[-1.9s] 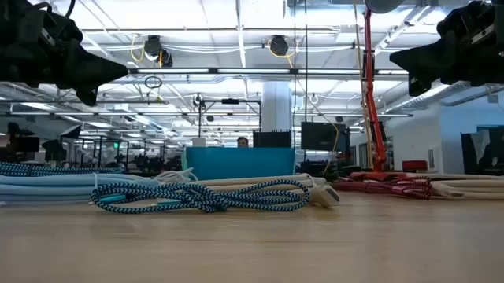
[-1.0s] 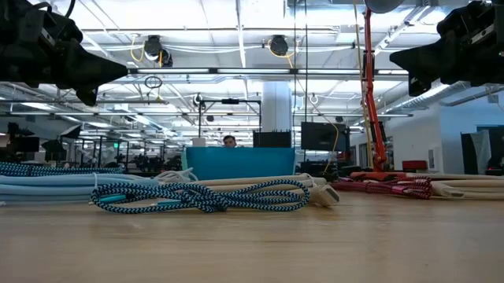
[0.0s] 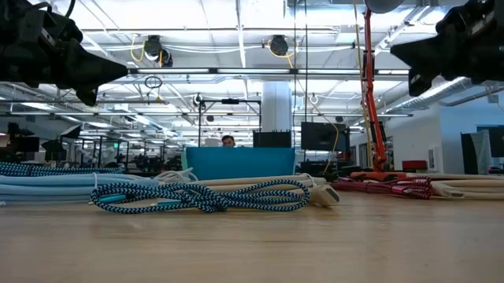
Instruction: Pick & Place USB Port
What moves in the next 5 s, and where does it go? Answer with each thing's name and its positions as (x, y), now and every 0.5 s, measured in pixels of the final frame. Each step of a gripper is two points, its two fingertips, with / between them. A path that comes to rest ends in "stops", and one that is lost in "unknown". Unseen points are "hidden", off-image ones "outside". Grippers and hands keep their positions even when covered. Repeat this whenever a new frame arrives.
robot's left gripper: (126, 71)/(125, 70) (126, 71)/(125, 70) (126, 71)/(125, 69) (123, 23)/(121, 21) outside outside outside outside outside stops
robot's right gripper: (389, 49)/(389, 49) (386, 34)/(386, 34) (386, 35)/(386, 35) (386, 38)/(386, 39) outside outside outside (412, 67)/(418, 78) (447, 150)/(451, 151) (453, 189)/(456, 186) (482, 208)/(483, 208)

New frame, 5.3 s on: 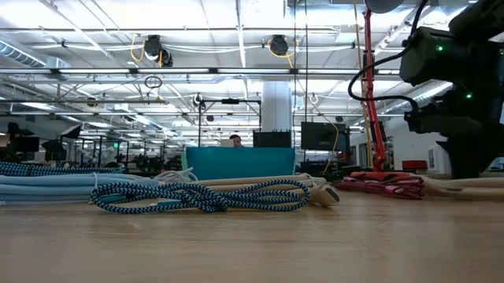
beige coiled cable: (468, 187) (350, 63) (281, 66) (235, 85) (228, 116) (221, 129) (224, 143) hidden hidden hidden hidden
robot's right gripper: (464, 183)/(464, 183) (353, 72)/(353, 73) (284, 84)/(284, 85) (250, 91)/(251, 91) (249, 124)/(250, 124) (245, 133)/(246, 133) (252, 149)/(253, 149) (256, 154)/(257, 154) (251, 160)/(252, 160) (248, 156)/(248, 156) (242, 156)/(247, 157)

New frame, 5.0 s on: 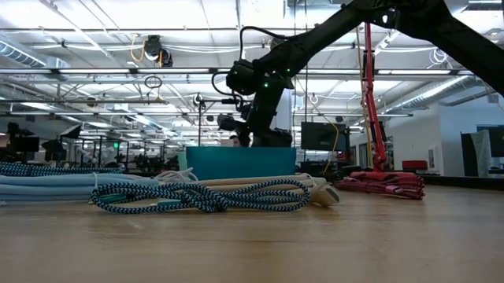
robot's left gripper: outside outside outside outside outside outside (132, 107)/(131, 98) (151, 157)/(144, 162) (167, 160)/(164, 162) (153, 175)/(149, 179) (152, 181)/(151, 184)
robot's right gripper: (242, 156)/(247, 157) (227, 151)/(239, 156) (185, 46)/(190, 60) outside outside (383, 33)/(393, 41) (399, 70)/(410, 78) (377, 49)/(390, 63) (372, 40)/(385, 56) (369, 39)/(382, 56) (365, 35)/(379, 53)

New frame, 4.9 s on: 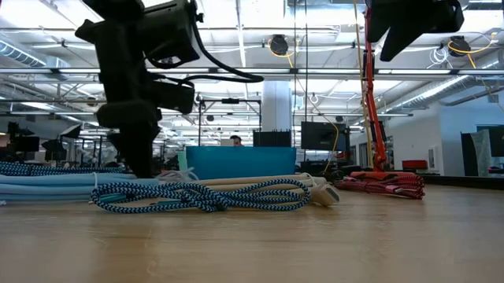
white bundled cable: (170, 178) (189, 147) (208, 115) (219, 96) hidden hidden hidden hidden hidden hidden hidden
robot's left gripper: (150, 181)/(148, 185) (154, 183)/(154, 183) (184, 116)/(184, 116) (228, 108)/(228, 108) (237, 145)/(237, 145) (244, 140)/(246, 138) (224, 104)/(226, 100) (145, 117)/(145, 114) (81, 177)/(80, 178) (112, 175)/(112, 175) (122, 181)/(125, 181)
robot's right gripper: (367, 37)/(380, 54) (363, 32)/(376, 51) (360, 30)/(372, 49) (355, 27)/(369, 46) (361, 23)/(375, 43) (360, 23)/(375, 43) (359, 22)/(374, 43) (357, 26)/(369, 46) (357, 26)/(370, 46) (347, 27)/(361, 47) (342, 28)/(356, 47)

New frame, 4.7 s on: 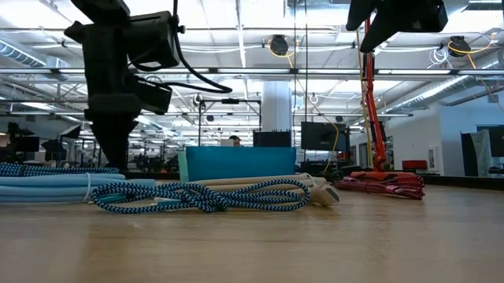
thin white cable: hidden hidden hidden hidden (219, 87) (232, 124) (241, 133) (244, 133) hidden hidden hidden
robot's left gripper: (118, 174)/(119, 175) (122, 186)/(126, 189) (118, 198)/(118, 200) (106, 137)/(106, 137) (213, 76)/(213, 76) (231, 130)/(231, 130) (244, 132)/(244, 132) (243, 132)/(243, 132) (230, 135)/(230, 136) (221, 106)/(222, 102) (202, 35)/(202, 16)

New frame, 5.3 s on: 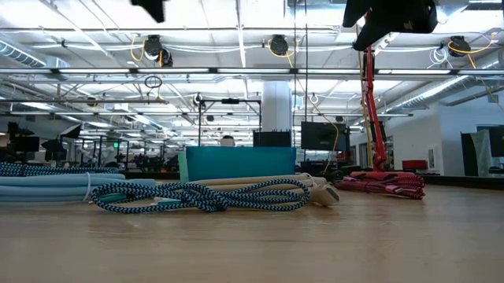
blue-black braided cable: (48, 173) (48, 173) (47, 174) (53, 155) (111, 101) (214, 89) (241, 128) hidden hidden hidden hidden
robot's left gripper: (160, 22)/(155, 1) (41, 116)/(25, 113) (19, 182)/(1, 186) (35, 183)/(32, 184) (148, 72)/(148, 71) (227, 94)/(227, 93) (246, 136)/(246, 136) (254, 139)/(253, 139) (229, 141)/(228, 142) (223, 82)/(224, 78) (189, 4)/outside
robot's right gripper: (342, 23)/(355, 44) (342, 24)/(353, 44) (336, 19)/(348, 41) (329, 20)/(341, 41) (328, 19)/(340, 40) (329, 16)/(343, 38) (331, 17)/(345, 39) (330, 17)/(345, 38) (330, 16)/(345, 38) (331, 14)/(344, 36) (326, 10)/(339, 33)

